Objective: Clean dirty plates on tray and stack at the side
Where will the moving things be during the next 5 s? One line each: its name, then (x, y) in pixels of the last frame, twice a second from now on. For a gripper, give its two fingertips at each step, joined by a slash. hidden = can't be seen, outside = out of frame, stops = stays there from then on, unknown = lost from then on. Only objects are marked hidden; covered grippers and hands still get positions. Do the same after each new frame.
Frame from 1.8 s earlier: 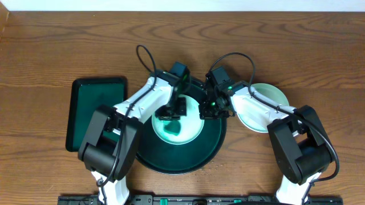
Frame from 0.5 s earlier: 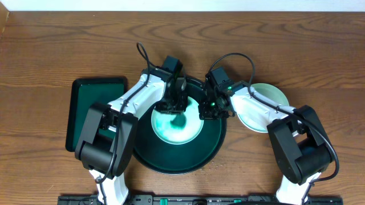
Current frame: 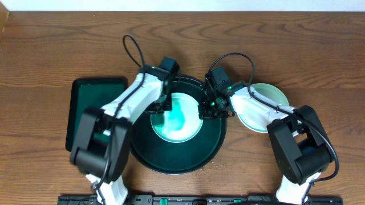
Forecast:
pale green plate: (177, 118) (177, 118) (179, 113) (185, 104) (178, 96) (183, 89) (206, 80) (265, 85) (263, 106) stops
green sponge: (158, 117) (111, 110) (90, 110) (92, 111) (92, 111) (92, 112) (92, 112) (93, 113) (94, 112) (93, 110) (98, 116)
robot's left gripper: (152, 110)/(154, 110) (103, 102)/(104, 102) (86, 102)/(87, 102) (87, 102)/(88, 102) (87, 103)/(88, 102) (87, 103)/(88, 102) (87, 105)/(89, 104) (89, 104)/(90, 104) (90, 104)/(91, 103) (90, 102)/(92, 102) (94, 111)/(100, 109)
robot's right gripper: (201, 116)/(201, 116) (201, 116)/(201, 116) (199, 103)/(199, 103) (199, 91)/(199, 91) (191, 82)/(191, 82) (191, 91)/(191, 91) (238, 68)/(238, 68) (296, 93)/(296, 93) (286, 112)/(290, 113) (281, 94)/(304, 101) (270, 85)/(293, 89)

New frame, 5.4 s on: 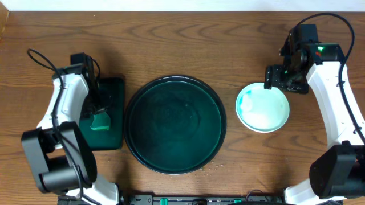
robot's left gripper: (91, 114)/(110, 109) (81, 96)/(103, 89) (81, 96)/(103, 89) (81, 96)/(103, 89) (81, 97)/(103, 89) (81, 97)/(103, 89) (81, 97)/(103, 89) (81, 97)/(103, 89) (78, 81)/(102, 75) (93, 101)/(117, 100) (99, 118)/(122, 117)
robot's right gripper: (266, 84)/(288, 88) (282, 69)/(318, 74) (294, 78)/(335, 83) (291, 71)/(330, 75) (277, 112)/(309, 116) (273, 117)/(304, 119) stops

